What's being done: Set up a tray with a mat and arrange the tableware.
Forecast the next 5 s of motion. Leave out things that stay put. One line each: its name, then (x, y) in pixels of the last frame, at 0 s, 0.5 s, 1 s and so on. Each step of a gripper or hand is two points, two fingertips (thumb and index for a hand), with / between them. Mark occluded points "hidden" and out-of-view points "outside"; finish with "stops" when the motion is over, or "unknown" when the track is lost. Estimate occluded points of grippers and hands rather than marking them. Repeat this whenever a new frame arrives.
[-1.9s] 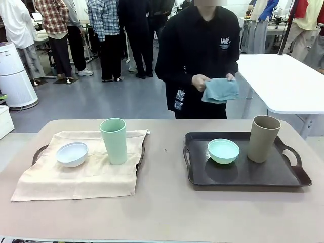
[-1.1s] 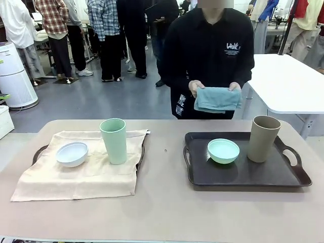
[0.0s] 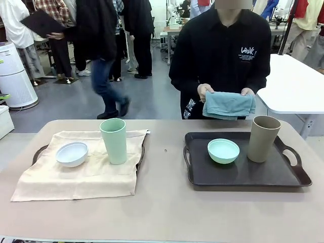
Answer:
teal cloth mat: (229, 105) (228, 105) (219, 101) (212, 93) (211, 94) (210, 94) (210, 95) (209, 95) (210, 96) (211, 97) (213, 96)
hand on the left: (214, 92)/(208, 96) (213, 92)/(208, 96) (208, 87)/(202, 91) (210, 72)/(208, 76) (213, 73)/(211, 77) (211, 76)/(209, 79) (205, 80)/(202, 82) (199, 84)/(195, 86) (207, 78)/(205, 85) (213, 73)/(215, 83) (210, 75)/(215, 82)
hand on the right: (242, 95)/(248, 97) (241, 95)/(247, 97) (232, 94)/(238, 96) (225, 100)/(226, 107) (223, 87)/(224, 92) (222, 81)/(223, 85) (223, 79)/(224, 83) (224, 78)/(224, 82) (220, 77)/(221, 81) stops
robot's left gripper: (1, 64)/(9, 96) (1, 64)/(9, 96) (1, 64)/(9, 96) (1, 64)/(9, 96) (60, 67)/(54, 93) (124, 81)/(107, 99) (138, 71)/(120, 90) (189, 68)/(166, 84) (189, 83)/(165, 97) (206, 117)/(180, 120) (204, 111)/(178, 115)
robot's right gripper: outside outside outside outside outside outside outside outside outside (317, 121)/outside (320, 119)/outside

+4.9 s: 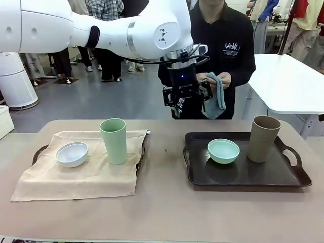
teal cloth mat: (213, 96) (213, 95) (218, 100) (213, 100) (202, 89) (204, 88) (208, 85) (210, 84) (209, 86) (209, 89) (209, 93)
hand on the left: (211, 75)/(216, 83) (208, 77)/(210, 82) (191, 85)/(192, 89) (180, 85)/(179, 89) (182, 54)/(181, 59) outside outside outside outside outside outside
hand on the right: (217, 76)/(219, 80) (227, 76)/(227, 80) (245, 78)/(247, 82) (249, 82)/(251, 87) (234, 91)/(234, 98) (226, 78)/(227, 82) (224, 65)/(224, 69) (220, 61)/(221, 66) (216, 62)/(217, 68) (225, 65)/(225, 71) (236, 68)/(235, 74)
robot's left gripper: (204, 111)/(179, 115) (207, 115)/(182, 119) (222, 128)/(197, 129) (224, 130)/(199, 131) (228, 136)/(203, 135) (230, 138)/(205, 138) (228, 144)/(204, 143) (224, 146)/(200, 144) (213, 148)/(202, 148) (210, 152)/(204, 152) (208, 150)/(207, 150)
robot's right gripper: (320, 119)/outside (308, 119)/outside (293, 121)/(306, 136) (290, 122)/(302, 137) (276, 127)/(287, 141) (265, 135)/(277, 149) (259, 135)/(270, 149) (254, 137)/(265, 150) (251, 139)/(257, 147) (250, 138)/(260, 149) (252, 143)/(254, 145)

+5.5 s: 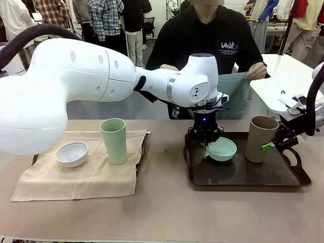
mint green bowl: (221, 149) (231, 117) (235, 108) (234, 111) (235, 110) (235, 110) (235, 110) (235, 112) (234, 113) (231, 124) (226, 138)
tall brown cup: (261, 139) (291, 108) (301, 99) (299, 101) (299, 101) (299, 101) (299, 101) (298, 102) (297, 103) (289, 115) (279, 129)
teal cloth mat: (209, 97) (214, 87) (225, 105) (235, 132) (239, 147) (244, 162) (246, 168) stops
hand on the left: (178, 71)/(175, 75) (173, 59)/(171, 65) (180, 90)/(177, 95) (187, 127)/(184, 133) (183, 131)/(180, 138) (180, 135)/(177, 143) (185, 131)/(183, 138) (196, 120)/(195, 126) (206, 110)/(208, 115) outside outside
hand on the right: (248, 72)/(245, 77) (264, 51)/(262, 57) (278, 81)/(276, 87) (284, 122)/(284, 128) (283, 128)/(285, 134) (281, 133)/(286, 141) outside outside outside outside outside
robot's left gripper: (208, 150)/(207, 150) (218, 124)/(217, 124) (217, 110)/(216, 110) (218, 113)/(217, 113) (218, 112)/(217, 112) (218, 112)/(217, 112) (218, 112)/(217, 112) (218, 112)/(217, 112) (218, 113)/(217, 113) (213, 141)/(212, 141) (214, 142)/(212, 142)
robot's right gripper: (252, 137)/(262, 149) (273, 109)/(286, 124) (289, 96)/(304, 112) (286, 98)/(301, 115) (286, 98)/(301, 115) (286, 98)/(301, 115) (286, 98)/(301, 115) (286, 98)/(301, 115) (286, 99)/(301, 115) (268, 127)/(283, 143) (268, 129)/(284, 144)

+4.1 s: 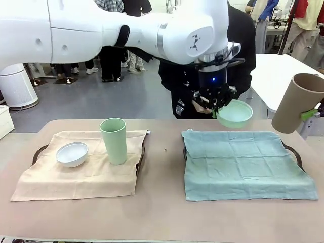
mint green bowl: (234, 113) (230, 127) (225, 141) (222, 148) (220, 150) stops
tall brown cup: (297, 103) (287, 118) (277, 132) (269, 139) (266, 141) stops
hand on the left: (209, 108)/(211, 112) outside outside (192, 116)/(188, 120) (185, 117)/(181, 121) (178, 118)/(175, 122) stops
hand on the right: outside outside (224, 116)/(227, 120) outside (232, 119)/(235, 123) (229, 118)/(232, 122) (227, 117)/(230, 122) stops
robot's left gripper: (217, 117)/(216, 117) (213, 142)/(212, 143) (212, 144)/(211, 144) (207, 149)/(206, 149) (213, 151)/(200, 151) (211, 151)/(199, 151) (215, 143)/(193, 145) (206, 129)/(181, 130) (176, 106)/(148, 106) (171, 101)/(141, 102) (174, 102)/(145, 103)
robot's right gripper: (284, 101)/(299, 117) (265, 131)/(281, 146) (266, 131)/(282, 146) (256, 136)/(271, 150) (254, 139)/(270, 154) (257, 136)/(272, 150) (273, 137)/(286, 149) (295, 115)/(298, 121) outside/(321, 104) stops

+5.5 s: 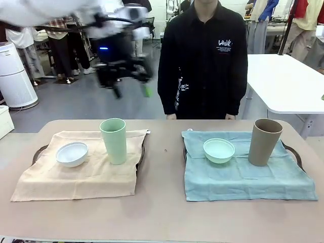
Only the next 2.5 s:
robot's left gripper: (150, 97)/(123, 100) (42, 97)/(18, 109) (48, 94)/(25, 108) (5, 85)/outside outside outside

